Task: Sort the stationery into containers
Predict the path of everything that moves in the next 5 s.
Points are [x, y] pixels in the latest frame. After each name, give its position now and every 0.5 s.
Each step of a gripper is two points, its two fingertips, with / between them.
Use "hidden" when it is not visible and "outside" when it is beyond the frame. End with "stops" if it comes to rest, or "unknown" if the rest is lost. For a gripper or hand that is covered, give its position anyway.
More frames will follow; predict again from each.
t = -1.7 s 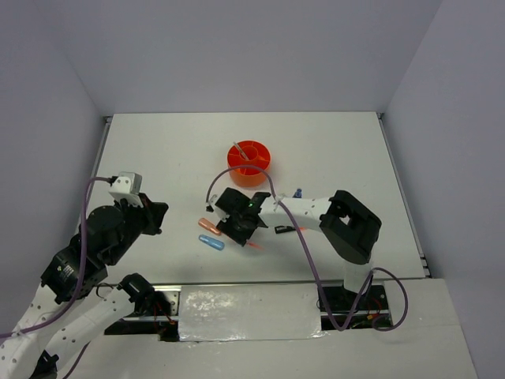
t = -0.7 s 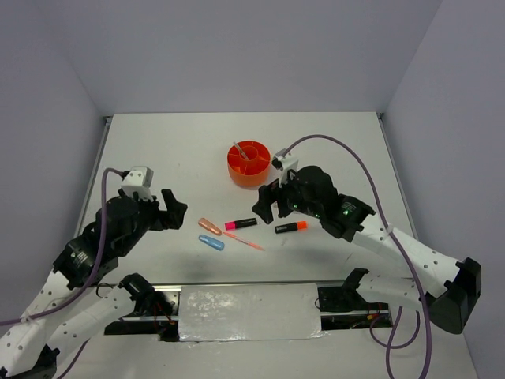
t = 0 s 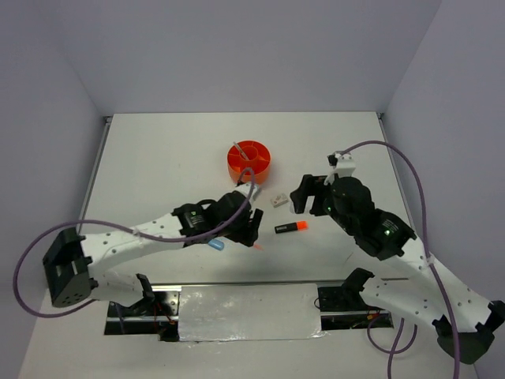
clear pen cap: [283, 242] [283, 242] [283, 242] [280, 242] [272, 241] [272, 241] [251, 216] [248, 216] hidden hidden hidden
robot's left gripper: [237, 226]/[256, 235] [263, 227]/[275, 233] [262, 230]/[272, 234] [260, 233]/[268, 236] [262, 234]/[266, 236] [261, 235]/[262, 235] [255, 218]/[256, 219] [243, 219]/[244, 220] stops
robot's right gripper: [292, 193]/[317, 191] [300, 195]/[326, 191] [301, 196]/[327, 191] [302, 196]/[327, 192] [301, 197]/[327, 192] [305, 197]/[331, 193] [298, 187]/[322, 187] [258, 208]/[271, 207] [244, 211]/[255, 211] [242, 214]/[249, 214] [243, 214]/[244, 214]

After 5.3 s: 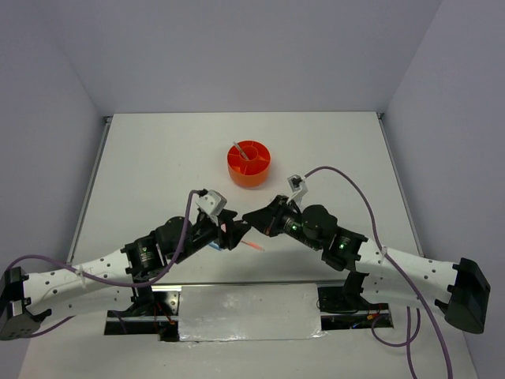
clear pen cap: [244, 222] [253, 218] [259, 215] [257, 216] [255, 217] [255, 217] hidden [254, 236] [253, 237] [250, 239] [247, 241]
robot's left gripper: [236, 213]/[250, 225] [242, 210]/[255, 225] [255, 214]/[263, 226] [256, 215]/[261, 223] [255, 215]/[259, 222] [256, 216]/[257, 218] [255, 217]/[256, 219] [255, 228]/[256, 230] [244, 240]/[245, 241] stops
robot's right gripper: [244, 215]/[245, 215] [262, 206]/[262, 206] [265, 204]/[265, 204] [259, 207]/[259, 207] [259, 207]/[259, 207] [258, 209]/[257, 209] [254, 209]/[260, 204] [258, 236]/[269, 208] [247, 261]/[250, 234] [245, 240]/[248, 228] [240, 244]/[242, 236]

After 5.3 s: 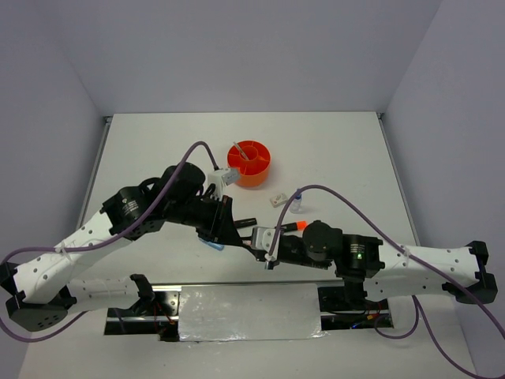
clear pen cap: [245, 242] hidden hidden hidden hidden hidden hidden hidden hidden hidden [189, 201]
robot's left gripper: [240, 242]/[242, 242] [229, 221]/[240, 228] [231, 205]/[240, 213] [237, 202]/[243, 208] [239, 203]/[242, 206] [235, 198]/[236, 199] [186, 177]/[188, 177] [169, 198]/[171, 198] [174, 199]/[176, 199] [175, 200]/[177, 200] [181, 196]/[183, 196]
robot's right gripper: [238, 242]/[239, 238] [235, 235]/[236, 233] [229, 220]/[230, 219] [231, 214]/[232, 213] [233, 211]/[234, 209] [222, 231]/[240, 204] [238, 243]/[253, 220] [237, 249]/[247, 231] [238, 245]/[243, 236] [240, 243]/[241, 242] [245, 240]/[246, 239]

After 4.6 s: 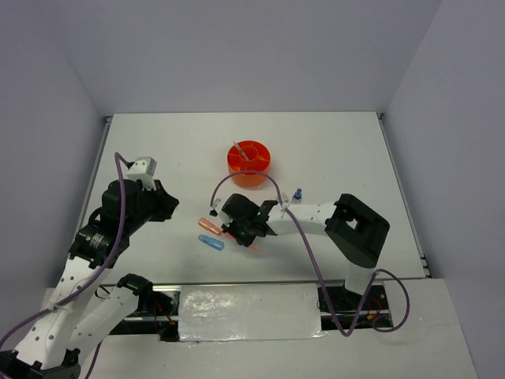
thin orange pen: [241, 242] [246, 238] [230, 248] [226, 237] [224, 233] [223, 231] [223, 231] [224, 230] [225, 228] [223, 226] [220, 221]
clear pen cap: hidden [189, 201] [204, 198] [206, 200] stops
robot's left gripper: [175, 200]/[177, 200] [187, 193]/[188, 193] [201, 189]/[202, 190] [206, 191]/[207, 192] [208, 195]/[208, 195] stops
robot's right gripper: [240, 243]/[241, 242] [244, 237]/[245, 235] [228, 247]/[229, 246] [225, 233]/[226, 231] [222, 230]/[222, 229] [222, 229]/[222, 227] [222, 228]/[223, 227] [223, 228]/[224, 226] [224, 226]/[225, 224] [221, 223]/[222, 222] [217, 215]/[217, 214]

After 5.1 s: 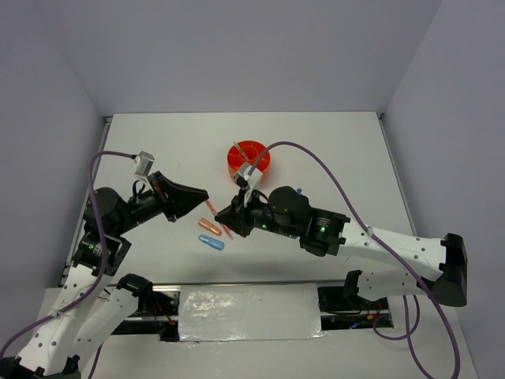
thin orange pen: [219, 220] [212, 211] [210, 209] [210, 209] [210, 211] [209, 213] [209, 213] [206, 210] [201, 197] [224, 156] [236, 142]
clear pen cap: [208, 201] [198, 188] [197, 186] [197, 187] [198, 189] hidden hidden hidden hidden [224, 137] [237, 124]
robot's left gripper: [208, 194]/[208, 195] [208, 199]/[212, 204] [208, 201]/[210, 202] [209, 201]/[210, 203] [209, 202]/[211, 207] [199, 182]/[205, 192] [207, 185]/[207, 186] [204, 178]/[204, 179] [197, 172]/[198, 173] [144, 166]/[169, 172] [142, 206]/[169, 212]
robot's right gripper: [216, 214]/[217, 213] [211, 210]/[211, 208] [209, 210]/[210, 208] [204, 228]/[209, 213] [204, 220]/[205, 218] [203, 220]/[204, 218] [204, 222]/[205, 220] [201, 213]/[202, 211] [192, 209]/[193, 207] [213, 168]/[214, 167] [242, 123]/[243, 122]

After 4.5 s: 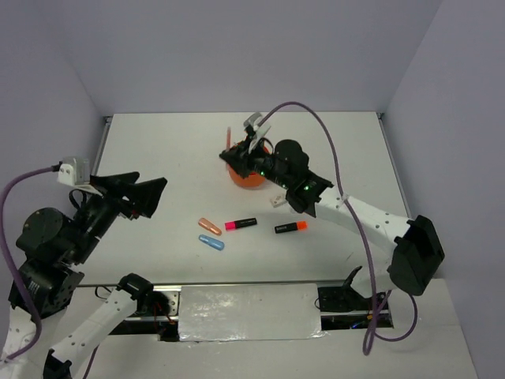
thin orange pen: [228, 148] [237, 141] [246, 134] [248, 145] stops
clear pen cap: [229, 130] [237, 124] [246, 117] [245, 130] [245, 136] stops
short translucent orange highlighter: [210, 227] [210, 227] [210, 227] [210, 227] [210, 227] [210, 227] [210, 227] [210, 226] [211, 225] [210, 204] [214, 165]
robot's left gripper: [140, 172]/[166, 177] [141, 206]/[168, 212] [142, 205]/[169, 212] [142, 205]/[169, 212] [162, 203]/[187, 201] [181, 221]/[202, 207] [191, 221]/[206, 206] [197, 226]/[209, 214] [204, 222]/[209, 217] [198, 200]/[205, 195] [209, 158]/[216, 158]
robot's right gripper: [221, 153]/[223, 152] [241, 125]/[243, 124] [243, 136]/[245, 135] [240, 150]/[252, 142] [247, 134]/[270, 123] [255, 185]/[280, 176] [259, 195]/[283, 187] [260, 199]/[284, 189] stops

